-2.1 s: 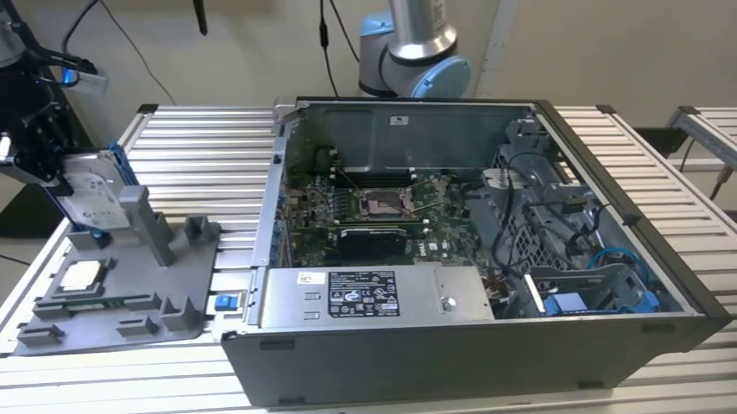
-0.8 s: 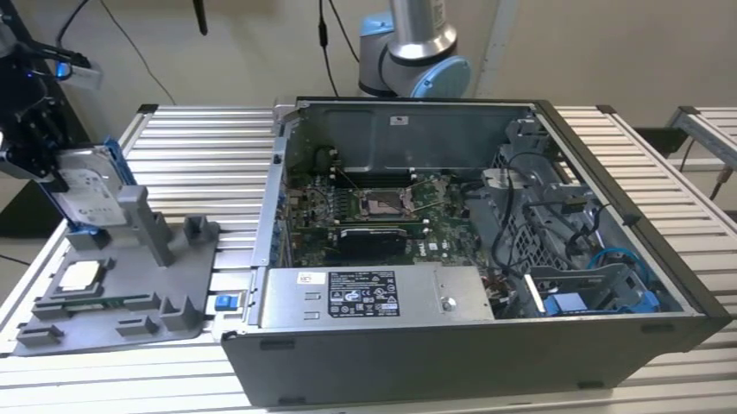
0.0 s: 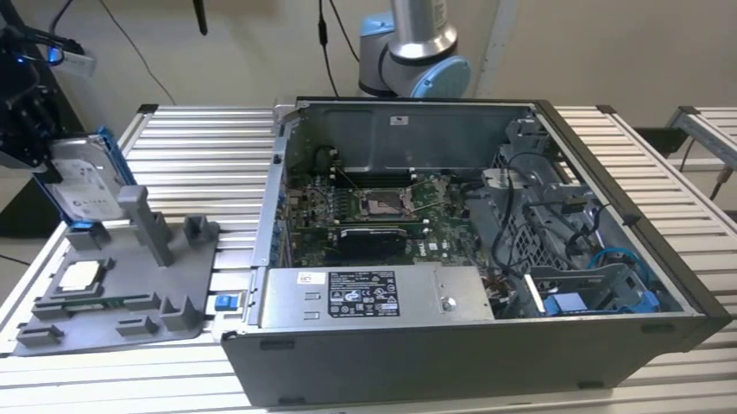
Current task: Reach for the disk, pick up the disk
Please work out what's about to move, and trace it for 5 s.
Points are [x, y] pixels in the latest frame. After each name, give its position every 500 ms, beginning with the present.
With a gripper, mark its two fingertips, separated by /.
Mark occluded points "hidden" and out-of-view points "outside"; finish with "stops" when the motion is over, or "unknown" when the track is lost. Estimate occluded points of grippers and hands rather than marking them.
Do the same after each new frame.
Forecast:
hard disk in blue caddy: [89, 181] [83, 172] [81, 168] [79, 164] [76, 158] [73, 152] [70, 148] [65, 140] [60, 131] [54, 122] [48, 113]
gripper: [59, 176]/[59, 176] [52, 167]/[52, 167] [50, 164]/[50, 164] [48, 161]/[48, 161] [42, 153]/[42, 153] [40, 149]/[40, 149] [37, 145]/[37, 145] [31, 137]/[31, 137] [25, 128]/[25, 128] [18, 119]/[18, 119] [12, 109]/[12, 109]

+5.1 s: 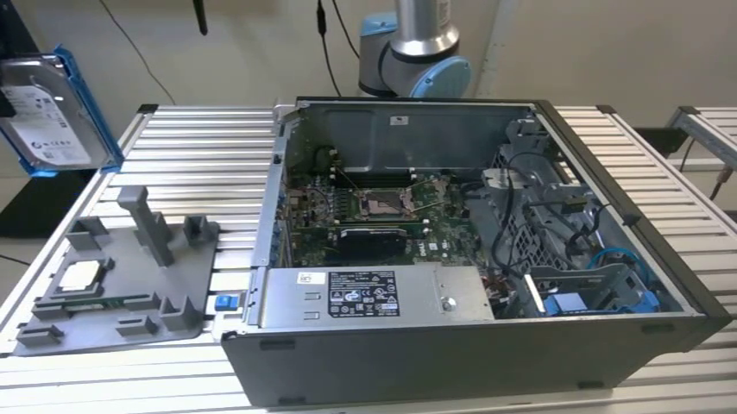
hard disk in blue caddy: [47, 112] [41, 102] [35, 92] [29, 82] [23, 72] [16, 60] [10, 50] [7, 43] [5, 39] [8, 39] [11, 39]
gripper: [10, 107]/[10, 107] [4, 97]/[4, 97] outside outside outside outside outside outside stops

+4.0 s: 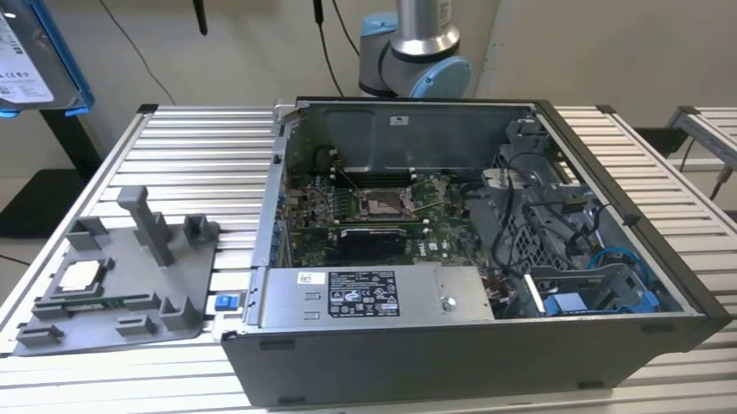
hard disk in blue caddy: [5, 39] [8, 39] [11, 39] [14, 39] [17, 39] [26, 39] [35, 39] [44, 39] [53, 39] [69, 39] [87, 40]
gripper: outside outside outside outside outside outside outside outside [9, 29]/[9, 29] [29, 29]/[29, 29] [49, 29]/[49, 29]

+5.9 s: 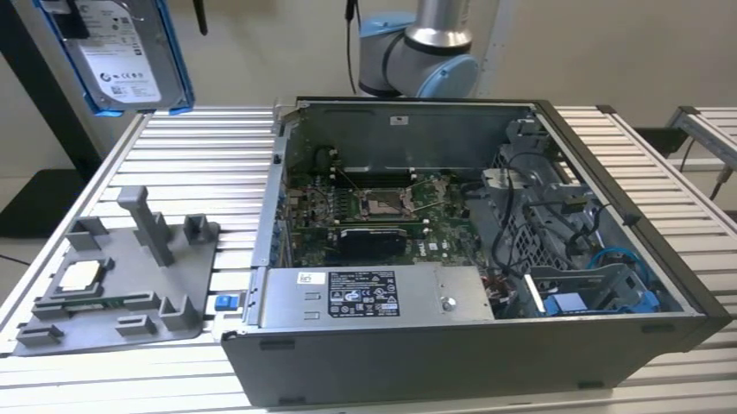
hard disk in blue caddy: [119, 40] [135, 40] [151, 40] [169, 41] [188, 41] [208, 41] [229, 41] [250, 41] [271, 42] [293, 42] [313, 43]
gripper: [84, 30]/[84, 30] [101, 30]/[101, 30] [119, 30]/[119, 30] [139, 30]/[139, 30] [159, 30]/[159, 30] [181, 31]/[181, 31] [203, 31]/[203, 31] [225, 31]/[225, 31] [247, 31]/[247, 31] [269, 31]/[269, 31] [291, 32]/[291, 32]

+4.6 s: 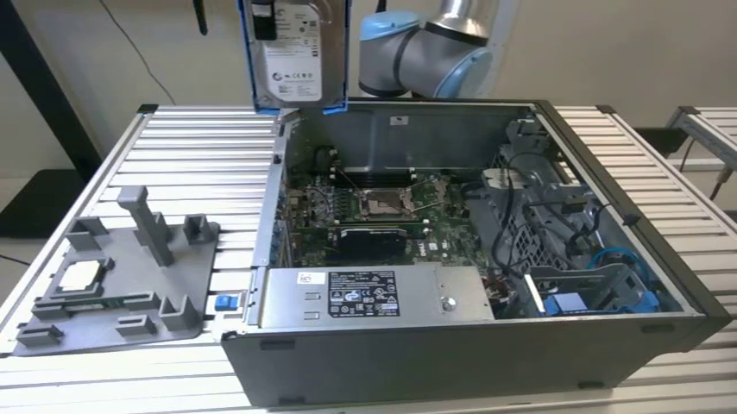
hard disk in blue caddy: [297, 43] [316, 43] [336, 43] [355, 43] [375, 43] [394, 44] [414, 44] [433, 44] [451, 44] [469, 44] [488, 44]
gripper: [273, 31]/[273, 31] [295, 32]/[295, 32] [315, 32]/[315, 32] [334, 32]/[334, 32] [353, 32]/[353, 32] [373, 33]/[373, 33] [393, 33]/[393, 33] [413, 33]/[413, 33] [432, 34]/[432, 34] [450, 34]/[450, 34] [470, 34]/[470, 34]

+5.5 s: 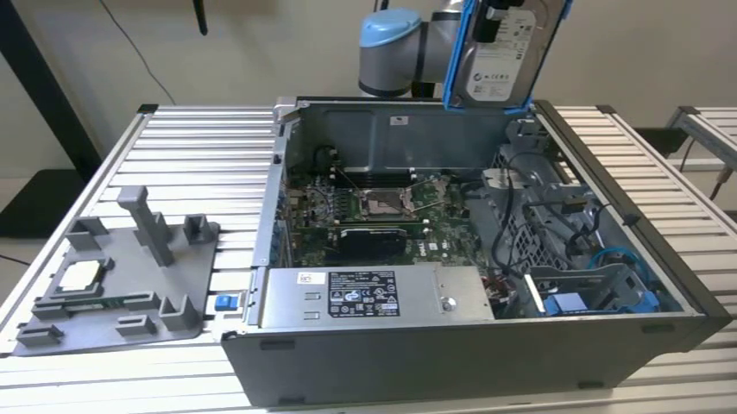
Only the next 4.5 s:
hard disk in blue caddy: [508, 45] [527, 45] [540, 45] [545, 45] [550, 45] [556, 46] [561, 47] [569, 54] [577, 61] [583, 67]
gripper: [489, 34]/[489, 34] [509, 35]/[509, 35] [527, 35]/[527, 35] [539, 35]/[539, 35] [539, 35]/[539, 35] [539, 35]/[539, 35] [542, 38]/[542, 38] [548, 44]/[548, 44] [556, 51]/[556, 51] [565, 60]/[565, 60]

